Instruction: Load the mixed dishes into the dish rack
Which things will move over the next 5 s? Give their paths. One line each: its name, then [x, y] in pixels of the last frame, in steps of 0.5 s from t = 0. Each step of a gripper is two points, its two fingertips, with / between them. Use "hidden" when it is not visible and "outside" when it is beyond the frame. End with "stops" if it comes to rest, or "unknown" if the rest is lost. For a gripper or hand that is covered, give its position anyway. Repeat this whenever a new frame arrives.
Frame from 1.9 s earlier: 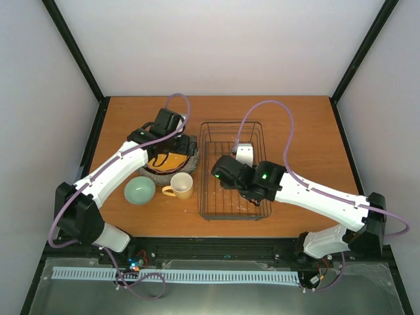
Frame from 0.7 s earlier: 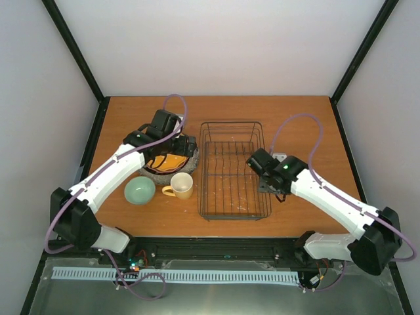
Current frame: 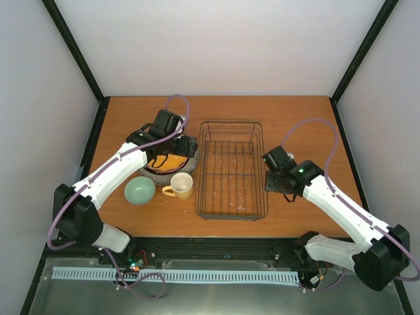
dark wire dish rack: [232, 171] [232, 171] [232, 170] [235, 170] [242, 162] [245, 156] [251, 153] [257, 149] [257, 146] [271, 146] [274, 156]
robot's left gripper: [173, 143]/[196, 147] [174, 143]/[197, 147] [173, 144]/[196, 148] [172, 144]/[196, 149] [171, 145]/[195, 150] [168, 144]/[191, 148] [163, 142]/[186, 145] [162, 142]/[185, 145] [161, 142]/[184, 146] [162, 143]/[181, 151] [162, 145]/[179, 155]
robot's right gripper: [270, 182]/[285, 184] [265, 186]/[279, 187] [265, 188]/[272, 189] [268, 186]/[269, 186] [276, 181]/[277, 181] [277, 172]/[278, 172] [284, 166]/[285, 166] [288, 163]/[289, 163] [288, 160]/[303, 161] [299, 151]/[321, 154] [308, 148]/[309, 148]

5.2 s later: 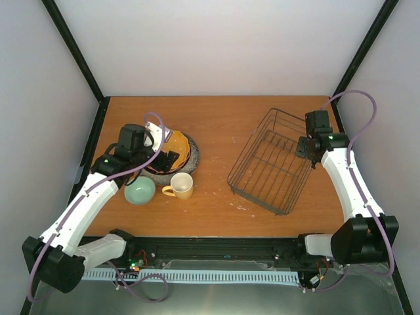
dark wire dish rack: [274, 161] [271, 157] [269, 153] [267, 148] [257, 152] [247, 155] stops
robot's right gripper: [305, 151]/[316, 153] [304, 183]/[313, 188] [300, 189]/[300, 189] [296, 169]/[297, 169] [281, 169]/[282, 169] [277, 170]/[278, 169] [281, 170]/[282, 170] [283, 173]/[284, 173] [280, 173]/[286, 173] [279, 159]/[285, 159] [287, 138]/[300, 140]

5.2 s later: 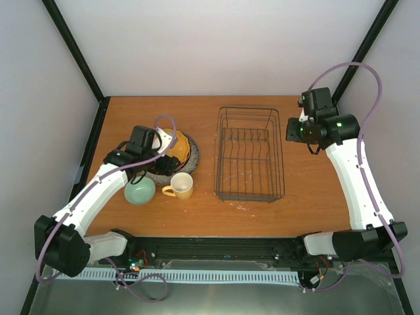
yellow mug: [180, 186] [180, 186] [180, 186] [181, 187] [182, 173] [194, 134] [199, 119] [199, 118] [200, 121] [203, 123] [202, 124]
robot's left gripper: [164, 155]/[179, 163] [167, 169]/[177, 178] [169, 173]/[177, 180] [176, 177]/[179, 179] [177, 170]/[177, 171] [176, 120]/[177, 120] [190, 118]/[190, 118] [192, 117]/[191, 117] [192, 121]/[192, 121] [195, 123]/[195, 123] [195, 123]/[195, 123]
robot's right gripper: [288, 131]/[301, 133] [278, 138]/[290, 139] [277, 139]/[290, 140] [276, 142]/[289, 143] [276, 141]/[288, 142] [265, 132]/[276, 132] [238, 142]/[238, 139] [225, 143]/[222, 139] [213, 142]/[211, 137] [205, 137]/[204, 136] [204, 135]/[204, 134]

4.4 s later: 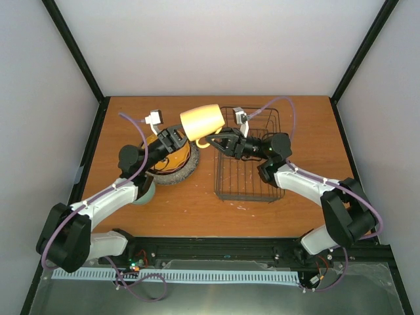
yellow mug: [203, 123] [202, 123] [207, 122] [226, 134] [239, 153] [235, 169] [232, 172] stops
robot's left gripper: [195, 123]/[195, 123] [195, 122]/[195, 122] [186, 121]/[191, 121] [140, 124]/[160, 122] [134, 139]/[158, 134] [124, 146]/[149, 139] [121, 149]/[146, 142] [118, 151]/[143, 143] [133, 114]/[155, 118] [131, 139]/[149, 145] [132, 181]/[148, 186]
robot's right gripper: [206, 138]/[205, 135] [205, 136]/[204, 134] [209, 135]/[210, 134] [241, 141]/[243, 140] [245, 165]/[247, 165] [242, 179]/[244, 178] [238, 181]/[240, 180] [233, 182]/[241, 178] [234, 171]/[245, 166] [226, 152]/[238, 146] [220, 160]/[230, 153]

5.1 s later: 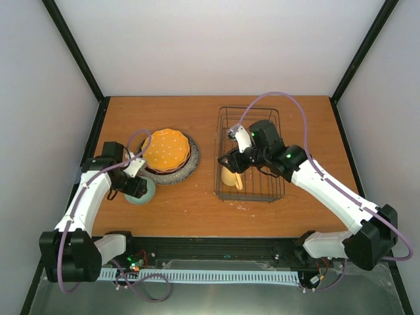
mint green bowl: [140, 190] [140, 190] [141, 190] [147, 191] [152, 192] [154, 191] [154, 182] [164, 171] [183, 167] [201, 163] [212, 153]
robot's left gripper: [130, 186]/[145, 191] [115, 192]/[133, 199] [123, 192]/[137, 197] [128, 192]/[135, 194] [137, 189]/[139, 190] [141, 186]/[143, 187] [140, 178]/[141, 179] [150, 156]/[151, 156] [175, 140]/[176, 141] [198, 147]/[197, 149] [211, 138]/[210, 139]
robot's right gripper: [219, 160]/[229, 154] [217, 162]/[226, 156] [217, 163]/[226, 157] [218, 162]/[227, 156] [220, 161]/[228, 155] [220, 161]/[229, 155] [220, 161]/[229, 156] [219, 161]/[228, 156] [226, 157]/[228, 151] [229, 164]/[225, 159] [229, 164]/[224, 160]

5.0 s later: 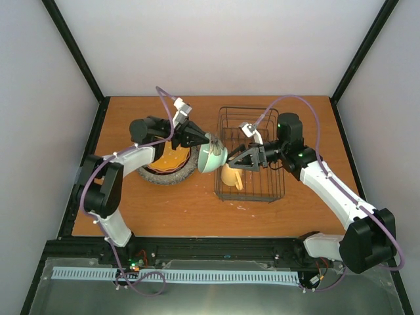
mint green bowl: [212, 154] [215, 150] [214, 153] [217, 140] [216, 127] [220, 125] [223, 130] [226, 135] [224, 140] [221, 143] [225, 149]
robot's left gripper: [210, 139]/[209, 140] [216, 137]/[215, 138] [215, 138]/[214, 139] [211, 121]/[210, 123] [205, 110]/[206, 112] [208, 117]/[209, 119] [220, 129]/[221, 130] [220, 142]/[220, 142] [222, 147]/[222, 147] [219, 153]/[220, 154] [217, 160]/[217, 160]
robot's right gripper: [229, 164]/[224, 160] [229, 161]/[224, 157] [228, 163]/[224, 160] [233, 161]/[234, 156] [236, 156]/[232, 161] [247, 132]/[234, 146] [245, 125]/[230, 140] [243, 119]/[227, 133] [237, 123]/[223, 136] [228, 131]/[220, 141] [239, 123]/[228, 133]

